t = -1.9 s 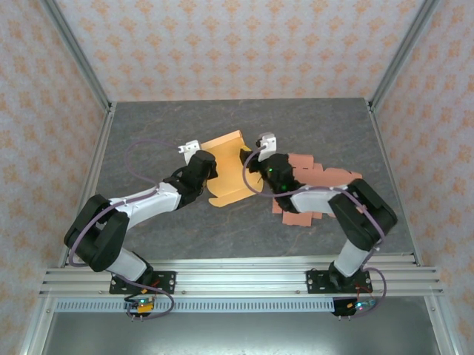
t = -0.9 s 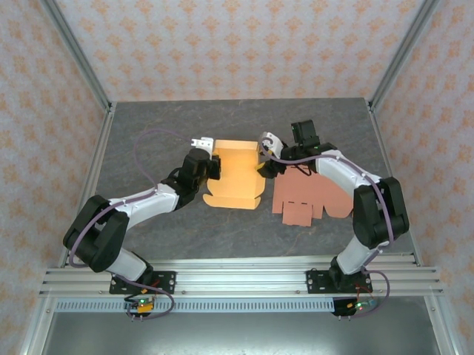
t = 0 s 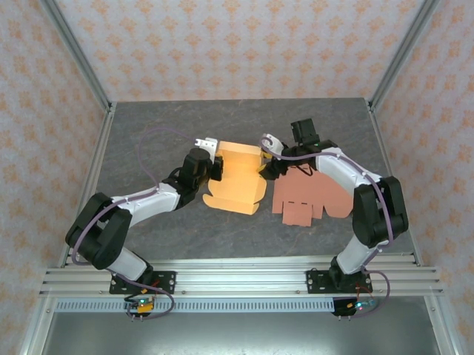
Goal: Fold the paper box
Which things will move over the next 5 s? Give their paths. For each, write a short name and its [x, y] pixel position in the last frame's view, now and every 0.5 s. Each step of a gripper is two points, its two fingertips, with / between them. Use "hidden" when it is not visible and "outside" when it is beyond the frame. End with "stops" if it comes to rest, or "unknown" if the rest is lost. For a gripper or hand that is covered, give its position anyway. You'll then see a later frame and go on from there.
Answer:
yellow paper box: [236, 178] [235, 178] [233, 178] [235, 176] [236, 174] [233, 162] [231, 154] [227, 148] [247, 135] [249, 160] [247, 171]
robot's left gripper: [218, 156]/[218, 157] [217, 155]/[217, 155] [218, 157]/[218, 157] [218, 157]/[218, 157] [214, 160]/[215, 160] [208, 162]/[208, 162] [212, 166]/[213, 166] [213, 166]/[215, 162] [200, 166]/[210, 147] [196, 150]/[219, 148] [211, 165]/[229, 170]
robot's right gripper: [258, 171]/[262, 157] [254, 162]/[257, 157] [250, 169]/[255, 158] [248, 160]/[252, 152] [247, 165]/[255, 152] [269, 138]/[285, 137] [251, 153]/[265, 157] [242, 160]/[242, 160] [266, 143]/[266, 143] [276, 146]/[276, 146] [273, 157]/[273, 157]

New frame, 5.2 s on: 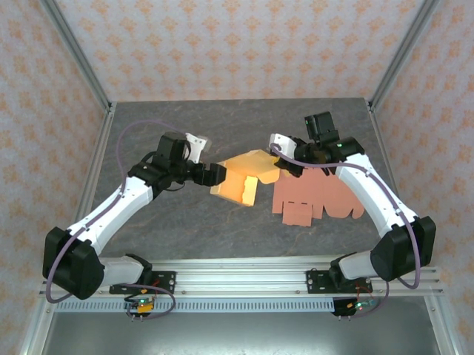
yellow paper box: [247, 175] [245, 172] [245, 163] [247, 152] [249, 148] [248, 146] [247, 146] [249, 141] [249, 140] [247, 139] [245, 139]
robot's left gripper: [206, 166]/[225, 172] [219, 170]/[225, 171] [221, 162]/[227, 162] [220, 158]/[226, 155] [223, 157]/[229, 153] [222, 156]/[228, 152] [221, 155]/[228, 152] stops
robot's right gripper: [273, 160]/[273, 160] [272, 160]/[272, 160] [274, 146]/[292, 134] [265, 164]/[275, 163] [257, 159]/[262, 159] [255, 158]/[263, 158] [264, 151]/[273, 152] [261, 153]/[268, 156] [260, 151]/[263, 152] [250, 152]/[255, 152] [246, 154]/[254, 153]

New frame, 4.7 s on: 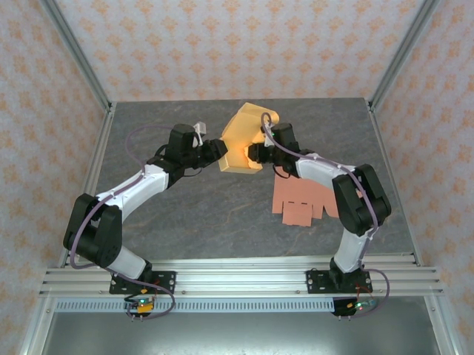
robot's right gripper: [249, 151]/[255, 151] [244, 156]/[251, 156] [244, 155]/[251, 157] [246, 154]/[254, 157] [256, 142]/[263, 147] [254, 152]/[255, 152] [253, 148]/[259, 149] [253, 146]/[254, 146] [256, 144]/[261, 144] [264, 144]/[275, 144] [275, 142]/[286, 149]

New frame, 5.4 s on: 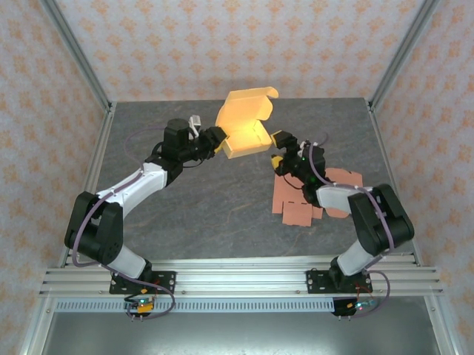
yellow paper box: [244, 123] [243, 117] [241, 118] [240, 121] [243, 130] [240, 142] [236, 147] [233, 150] [236, 150] [232, 152] [233, 158]
robot's left gripper: [224, 141]/[227, 135] [225, 139]/[228, 132] [225, 137]/[228, 131] [224, 143]/[227, 136] [221, 146]/[225, 140] [219, 156]/[224, 152] [209, 165]/[221, 158] [196, 149]/[211, 142] [207, 146]/[220, 140] [213, 145]/[222, 140] [213, 168]/[222, 163]
robot's right gripper: [273, 135]/[272, 154] [267, 116]/[259, 129] [260, 118]/[256, 126] [256, 122]/[256, 130] [259, 134]/[264, 148] [263, 147]/[275, 157] [280, 135]/[292, 146] [270, 116]/[281, 132] [251, 117]/[259, 136] [245, 130]/[251, 147] [249, 145]/[258, 159]

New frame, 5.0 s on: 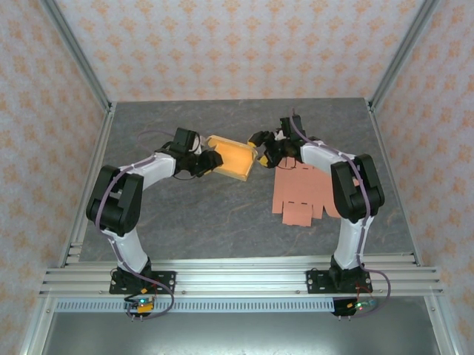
yellow paper box: [233, 158] [234, 158] [235, 158] [236, 158] [237, 162] [238, 166] [238, 169] [238, 170] [237, 171] [239, 169] [237, 166]
robot's left gripper: [213, 168]/[222, 163] [186, 125]/[205, 114] [211, 139]/[218, 128] [217, 145]/[221, 138] [219, 153]/[223, 149] [215, 163]/[220, 160] [210, 170]/[220, 165] [206, 168]/[217, 160] [216, 176]/[222, 173] [219, 174]/[221, 173] [216, 175]/[218, 174]
robot's right gripper: [249, 144]/[258, 158] [252, 136]/[261, 158] [251, 130]/[254, 152] [250, 132]/[253, 152] [253, 147]/[259, 167] [263, 149]/[273, 167] [258, 171]/[273, 179] [258, 168]/[273, 174] [254, 167]/[267, 174] [256, 161]/[266, 173] [251, 155]/[260, 168]

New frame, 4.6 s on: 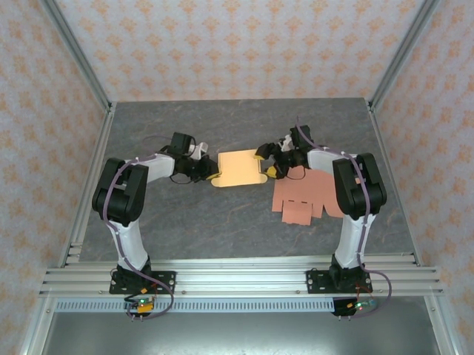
yellow paper box: [239, 168] [236, 165] [237, 166] [240, 169] [243, 172] [244, 172] [245, 172] [244, 175] stops
robot's left gripper: [218, 174]/[220, 174] [216, 175]/[218, 174] [205, 164]/[214, 159] [221, 167]/[234, 189] [231, 170]/[239, 185] [231, 172]/[236, 182] [230, 170]/[234, 179] [229, 175]/[232, 185] [230, 176]/[233, 186] [230, 174]/[234, 184] [230, 172]/[234, 182]
robot's right gripper: [255, 157]/[264, 171] [248, 155]/[257, 168] [245, 156]/[249, 166] [251, 161]/[255, 171] [253, 164]/[258, 173] [252, 163]/[256, 174] [258, 153]/[267, 171] [278, 156]/[294, 156] [263, 164]/[266, 162] [261, 159]/[262, 159] [262, 159]/[262, 159]

